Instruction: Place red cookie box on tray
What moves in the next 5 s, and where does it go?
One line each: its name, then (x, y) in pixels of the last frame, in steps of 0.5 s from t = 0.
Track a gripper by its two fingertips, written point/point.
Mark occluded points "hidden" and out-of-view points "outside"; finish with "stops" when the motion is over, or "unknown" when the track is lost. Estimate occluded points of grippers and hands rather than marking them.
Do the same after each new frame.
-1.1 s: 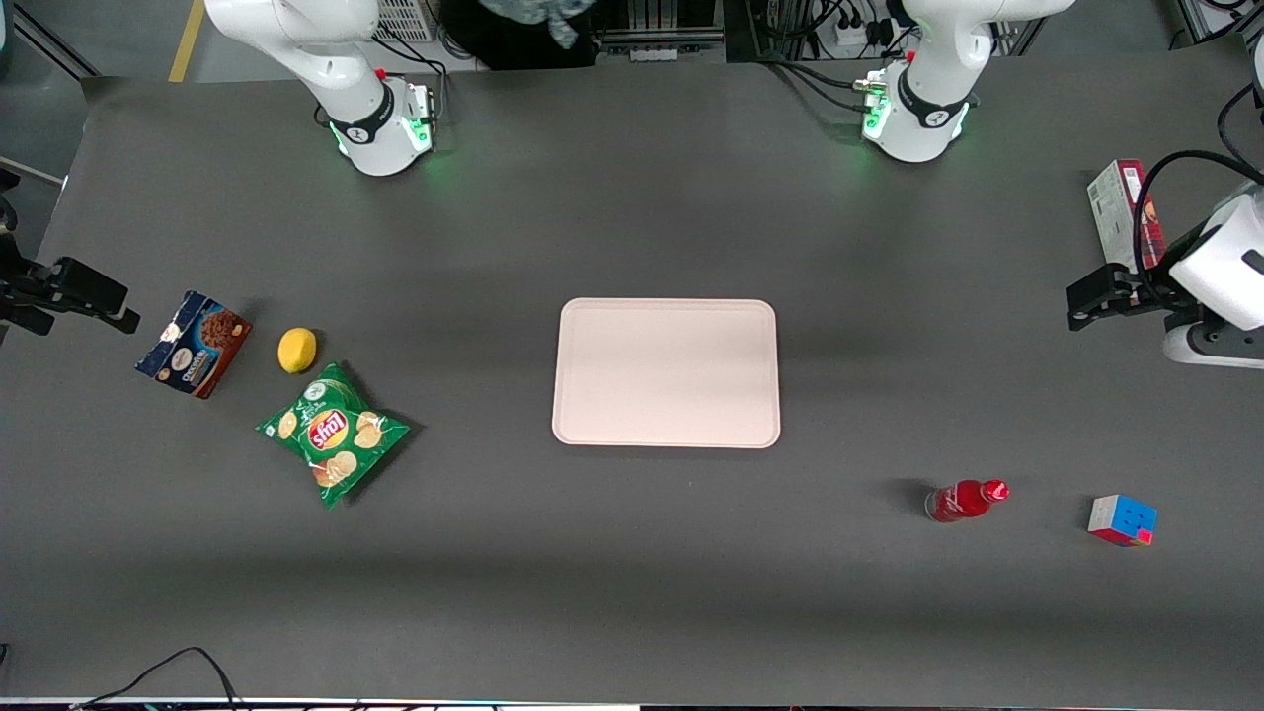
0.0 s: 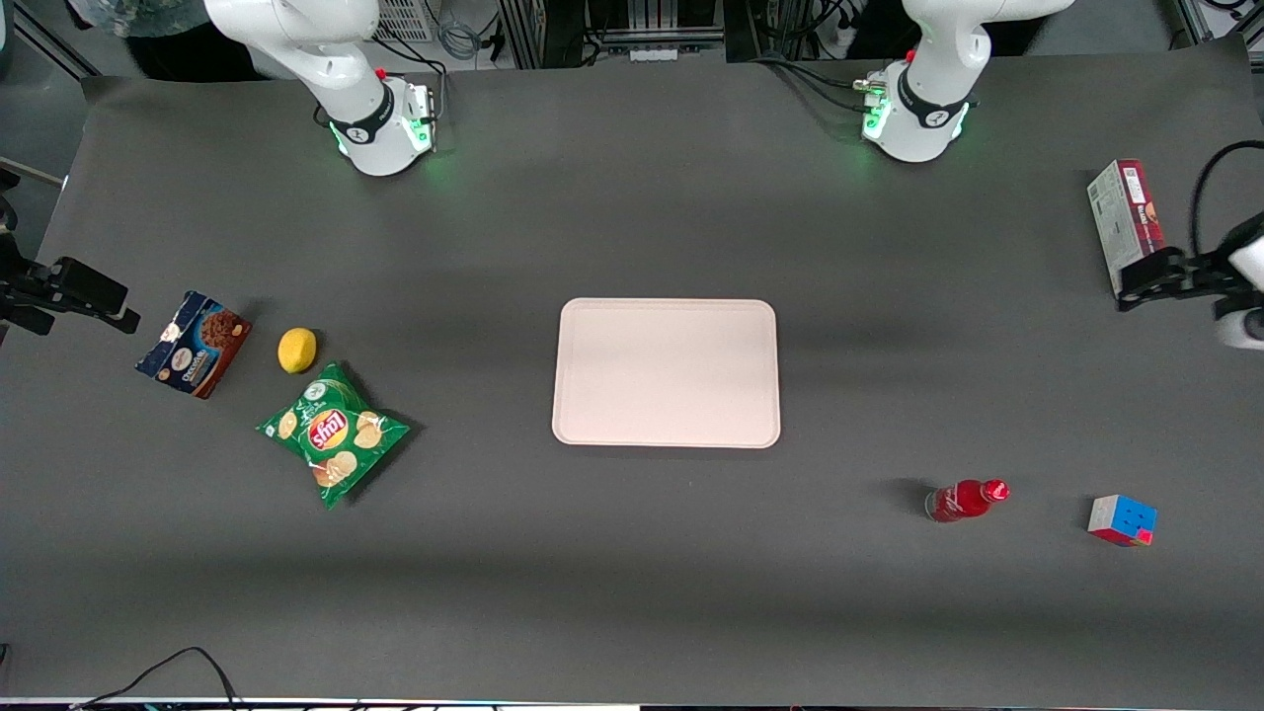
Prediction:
gripper: (1119, 303)/(1209, 312) (1205, 262)/outside (1199, 245)/outside (1173, 234)/(1236, 239) (1145, 233)/(1204, 237) (1141, 219)/(1197, 222) (1125, 220)/(1175, 219) (1115, 221)/(1164, 220) (1110, 226)/(1155, 224) (1118, 228)/(1137, 227) (1126, 245)/(1147, 246)

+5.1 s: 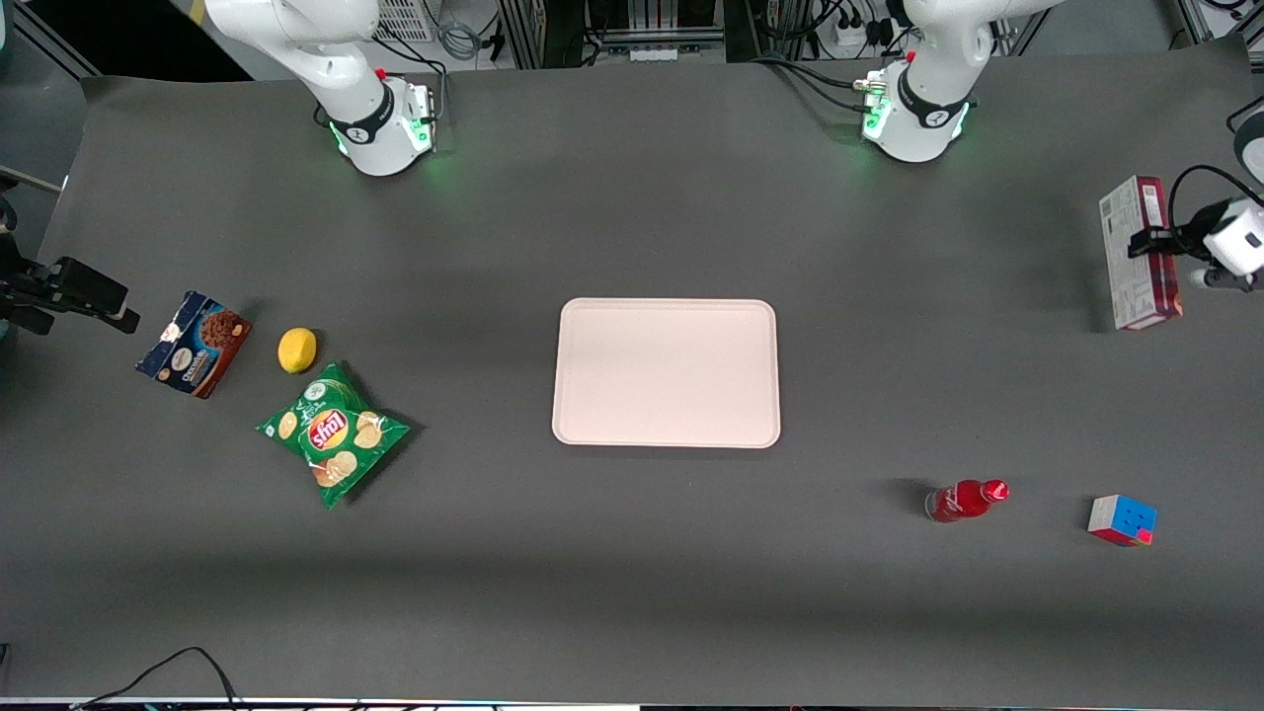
red cookie box: (1140, 253) (1031, 264) (922, 274) (845, 299) (788, 334) (743, 362) stops
gripper: (1129, 252)/(1150, 253) (1081, 287)/(1106, 287) (935, 288)/(962, 284) (799, 303)/(824, 300) (736, 355)/(759, 353) (724, 361)/(746, 359) (726, 364)/(747, 363) (730, 364)/(753, 363) (717, 370)/(768, 366) (721, 376)/(775, 371) (751, 363)/(817, 358)

